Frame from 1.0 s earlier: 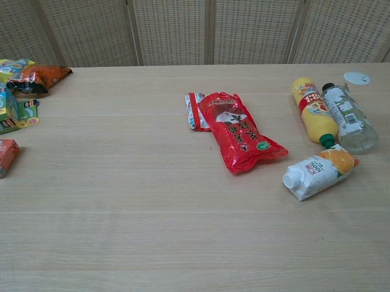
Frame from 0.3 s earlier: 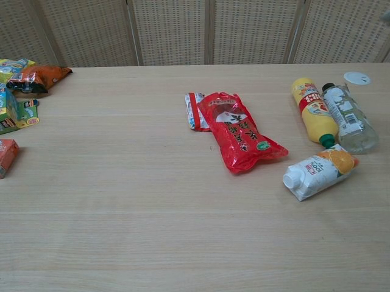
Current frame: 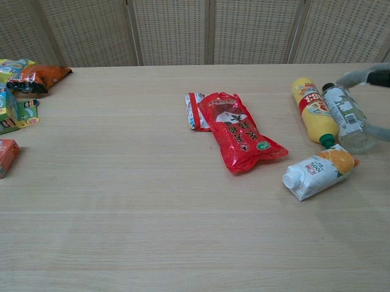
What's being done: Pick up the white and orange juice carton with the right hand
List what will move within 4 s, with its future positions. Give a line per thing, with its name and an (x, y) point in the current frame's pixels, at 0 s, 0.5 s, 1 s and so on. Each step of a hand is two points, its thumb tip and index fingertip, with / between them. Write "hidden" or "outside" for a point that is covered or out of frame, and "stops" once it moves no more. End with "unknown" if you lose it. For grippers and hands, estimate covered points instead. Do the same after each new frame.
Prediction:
white and orange juice carton: (321, 172) (321, 172) (321, 172) (321, 172) (321, 172) (323, 176) (319, 163) (298, 102) (273, 39)
right robot hand: (365, 128)/(336, 82) (342, 164)/(305, 125) (333, 165)/(296, 141) (345, 182)/(301, 144) (345, 191)/(298, 150) (332, 189)/(302, 164) (324, 176)/(300, 150) (298, 116)/(280, 83) (270, 48)/(257, 20)

